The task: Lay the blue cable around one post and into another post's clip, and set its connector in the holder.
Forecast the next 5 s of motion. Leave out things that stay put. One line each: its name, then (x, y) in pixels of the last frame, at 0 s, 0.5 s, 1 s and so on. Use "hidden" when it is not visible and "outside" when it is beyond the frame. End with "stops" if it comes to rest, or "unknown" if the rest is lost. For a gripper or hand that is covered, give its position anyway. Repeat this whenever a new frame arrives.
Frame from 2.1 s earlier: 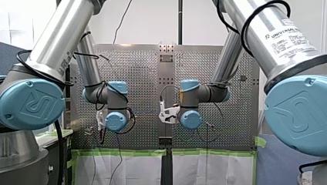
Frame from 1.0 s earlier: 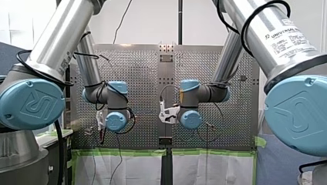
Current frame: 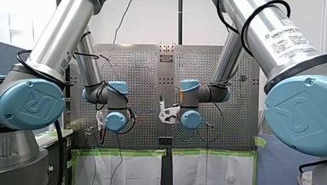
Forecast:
blue cable: (121, 128) (121, 128) (121, 128) (120, 129) (118, 133) (117, 134) (117, 134) (116, 132) (113, 124) (111, 114) (110, 105)
robot's left gripper: (128, 113) (128, 113) (128, 113) (128, 113) (126, 120) (126, 121) (126, 121) (124, 119) (119, 111) (117, 98) (115, 81)
robot's right gripper: (177, 110) (177, 110) (177, 110) (177, 110) (179, 118) (179, 119) (179, 119) (177, 114) (175, 91) (173, 72) (173, 55)

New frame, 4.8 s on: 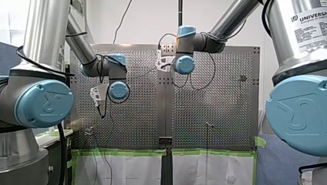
blue cable: (110, 108) (109, 100) (103, 96) (94, 89) (89, 84) (87, 83) (86, 82) (86, 83) (87, 83) (88, 86) (88, 89)
robot's left gripper: (116, 88) (112, 75) (105, 67) (95, 51) (84, 29) (82, 36) (86, 40) (88, 47) (90, 47) (91, 53) (92, 58)
robot's right gripper: (174, 64) (171, 46) (166, 56) (155, 56) (154, 47) (153, 40) (152, 42) (155, 38) (154, 39) (151, 47) (150, 54)

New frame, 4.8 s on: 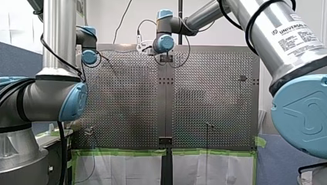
blue cable: (88, 88) (88, 91) (89, 91) (90, 90) (91, 89) (92, 86) (94, 83) (99, 80) (104, 78) (111, 77) (117, 76)
robot's left gripper: (91, 56) (92, 60) (95, 65) (97, 69) (98, 71) (100, 71) stops
robot's right gripper: (151, 50) (151, 55) (153, 55) (157, 58) (161, 63) (165, 72) (173, 83) (182, 90) (192, 96) (201, 103) (211, 108)

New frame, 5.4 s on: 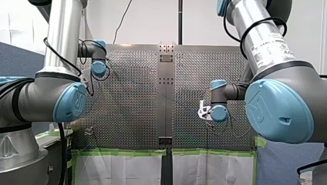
blue cable: (122, 76) (125, 78) (128, 84) (130, 85) (130, 88) (128, 91) stops
robot's right gripper: (219, 113) (228, 123) (239, 142) (246, 143) (247, 132) (238, 128) (235, 127) (237, 129) (244, 133) (242, 131) (241, 132)

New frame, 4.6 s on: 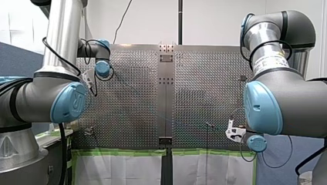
robot's left gripper: (105, 73) (102, 73) (95, 70) (88, 73) (84, 54) (88, 36) (94, 38) (95, 40) (96, 47) (95, 47) (95, 44)

